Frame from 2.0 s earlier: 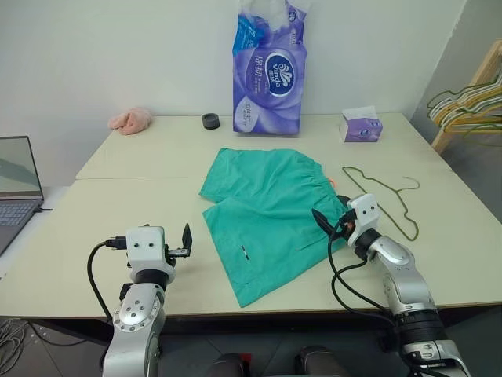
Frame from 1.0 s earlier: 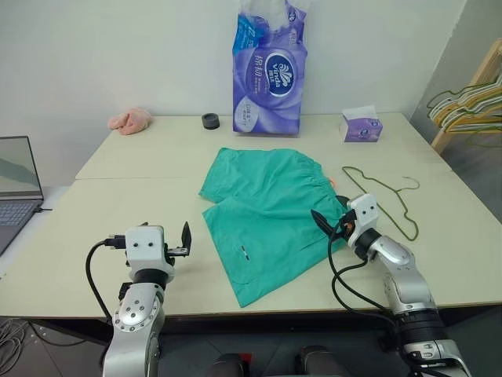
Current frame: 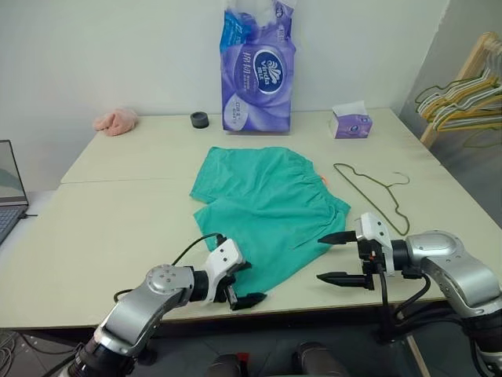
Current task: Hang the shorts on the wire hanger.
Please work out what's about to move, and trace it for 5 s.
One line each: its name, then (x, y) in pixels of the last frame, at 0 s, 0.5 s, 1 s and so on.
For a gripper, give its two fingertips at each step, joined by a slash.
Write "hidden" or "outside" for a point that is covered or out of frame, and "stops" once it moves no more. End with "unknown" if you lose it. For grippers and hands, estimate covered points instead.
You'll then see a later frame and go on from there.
green shorts: (263, 212) (261, 211) (254, 200) (246, 195) (248, 223) (253, 258) (257, 258) (263, 263) (250, 266) stops
green wire hanger: (375, 194) (372, 193) (370, 193) (366, 191) (366, 191) (366, 191) (366, 191) (373, 192) (356, 188) (351, 188) (344, 189)
left gripper: (252, 265)/(267, 295) (250, 261)/(261, 278) (234, 237)/(240, 242) (215, 232)/(221, 235) (204, 283)/(209, 288) (200, 336)/(204, 349) (203, 311)/(208, 352) (220, 223)/(239, 252) (245, 203)/(259, 234) (251, 200)/(264, 232) (246, 196)/(260, 227)
right gripper: (318, 240)/(316, 276) (324, 234)/(321, 269) (315, 211)/(315, 244) (314, 202)/(315, 213) (324, 237)/(326, 243) (331, 278)/(336, 291) (308, 257)/(331, 301) (339, 159)/(324, 176) (368, 195)/(364, 201) (374, 205)/(372, 208) (374, 206)/(372, 209)

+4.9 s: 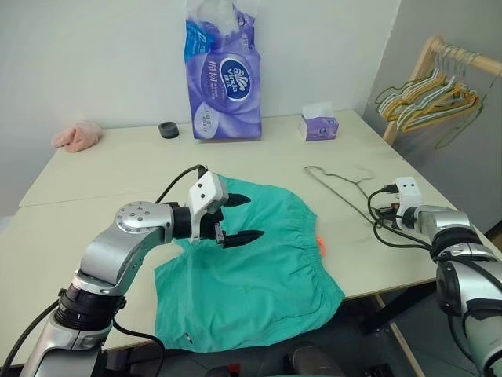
green wire hanger: (347, 192) (335, 174) (279, 170) (237, 196) (230, 195) (232, 197) (230, 195) (248, 214) (251, 222) (254, 230) (265, 212)
left gripper: (252, 200)/(264, 232) (220, 181)/(241, 206) (176, 172)/(197, 185) (189, 203)/(205, 219) (202, 225)/(211, 239) (209, 232)/(213, 237) (209, 233)/(213, 238) (213, 245)/(216, 251) (215, 248)/(217, 255) (217, 251)/(219, 258) (181, 196)/(193, 208)
right gripper: (376, 209)/(374, 212) (364, 192)/(362, 196) (324, 173)/(323, 176) (288, 179)/(288, 183) (281, 174)/(281, 178) (288, 176)/(288, 185) (291, 189)/(292, 221) (293, 195)/(294, 227) (295, 214)/(294, 233) (296, 233)/(295, 239) (310, 232)/(309, 237)

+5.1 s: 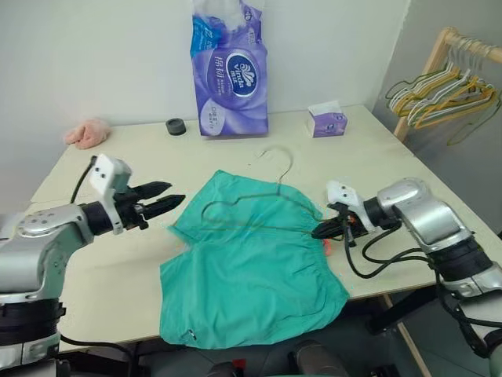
green shorts: (251, 265) (251, 265) (245, 267) (241, 267) (241, 262) (241, 253) (233, 256) (233, 254) (235, 240) (227, 251) (226, 258)
green wire hanger: (268, 209) (358, 223) (376, 246) (353, 240) (323, 217) (299, 186) (279, 197) (278, 201) (265, 160) (242, 179) (235, 188)
left gripper: (172, 185)/(186, 196) (206, 225)/(216, 241) (212, 221)/(221, 238) (208, 220)/(217, 237) (202, 217)/(212, 232) (195, 201)/(210, 216) (180, 174)/(204, 191) (180, 173)/(204, 190) (182, 172)/(206, 189) (163, 138)/(189, 163) (184, 155)/(198, 187)
right gripper: (312, 232)/(311, 236) (376, 265)/(376, 269) (389, 294)/(389, 299) (371, 287)/(371, 292) (342, 261)/(342, 265) (317, 226)/(317, 229) (301, 233)/(301, 237) (298, 235)/(299, 239) (285, 193)/(285, 197) (278, 200)/(277, 204) (275, 205)/(275, 209)

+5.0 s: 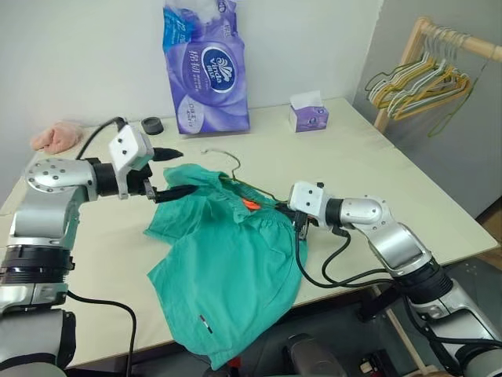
green shorts: (226, 258) (224, 265) (224, 269) (227, 271) (225, 269) (224, 265) (233, 267) (237, 265) stops
green wire hanger: (235, 188) (231, 201) (234, 214) (235, 225) (234, 212) (232, 208) (226, 218) (221, 220) (222, 224) (227, 226) (231, 227)
left gripper: (184, 155)/(198, 187) (198, 181)/(209, 211) (203, 195)/(201, 219) (209, 199)/(204, 224) (202, 195)/(201, 218) (198, 194)/(200, 216) (189, 205)/(192, 227) (184, 210)/(190, 228) (181, 213)/(188, 232) (185, 215)/(192, 234) (189, 216)/(196, 235)
right gripper: (275, 205)/(275, 209) (273, 209)/(273, 213) (276, 212)/(276, 216) (279, 210)/(277, 233) (323, 219)/(311, 246) (298, 228)/(283, 243) (303, 223)/(300, 228) (305, 220)/(303, 227) (305, 215)/(303, 227) (301, 220)/(296, 241) (291, 225)/(284, 250)

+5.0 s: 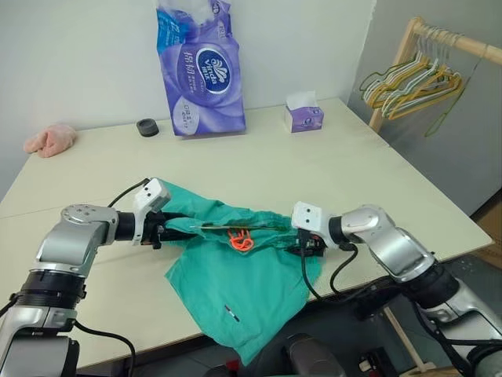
green shorts: (241, 266) (239, 266) (238, 266) (241, 263) (254, 266) (269, 266) (274, 260) stops
green wire hanger: (231, 227) (233, 228) (234, 227) (235, 218) (253, 219) (267, 211) (271, 210) (269, 218) (268, 217) (273, 213) (273, 210)
left gripper: (189, 216)/(196, 235) (190, 218)/(198, 236) (191, 218)/(201, 236) (187, 201)/(205, 225) (185, 201)/(194, 226) (188, 186)/(200, 209) (184, 207)/(193, 233) (201, 210)/(206, 240) (208, 220)/(213, 237) (192, 208)/(197, 215) (190, 216)/(197, 225)
right gripper: (291, 225)/(284, 250) (275, 227)/(271, 245) (262, 228)/(261, 239) (279, 224)/(276, 231) (298, 236)/(293, 243) (313, 232)/(309, 239) (318, 224)/(314, 229) (319, 232)/(315, 238) stops

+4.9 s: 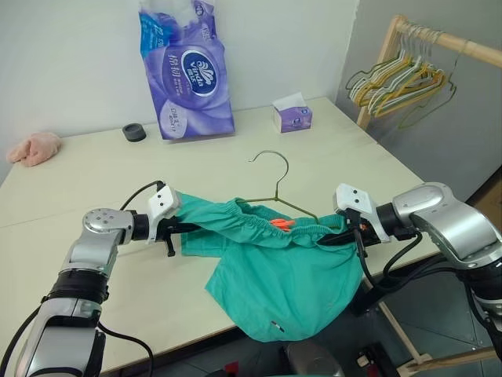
green shorts: (278, 263) (272, 254) (283, 252) (353, 251) (440, 225) (475, 208) (479, 205) (481, 203) (484, 194) (486, 196) (471, 195)
green wire hanger: (272, 214) (275, 194) (299, 190) (399, 196) hidden hidden hidden hidden hidden hidden hidden
left gripper: (196, 219)/(202, 227) (166, 202)/(177, 218) (204, 198)/(214, 214) (277, 183)/(286, 203) (351, 152)/(363, 176) (376, 135)/(391, 160) (404, 133)/(418, 159) (427, 135)/(439, 163) (431, 137)/(442, 167) stops
right gripper: (321, 236)/(316, 243) (315, 225)/(311, 231) (331, 228)/(327, 233) (411, 241)/(408, 246) outside outside outside outside outside outside outside

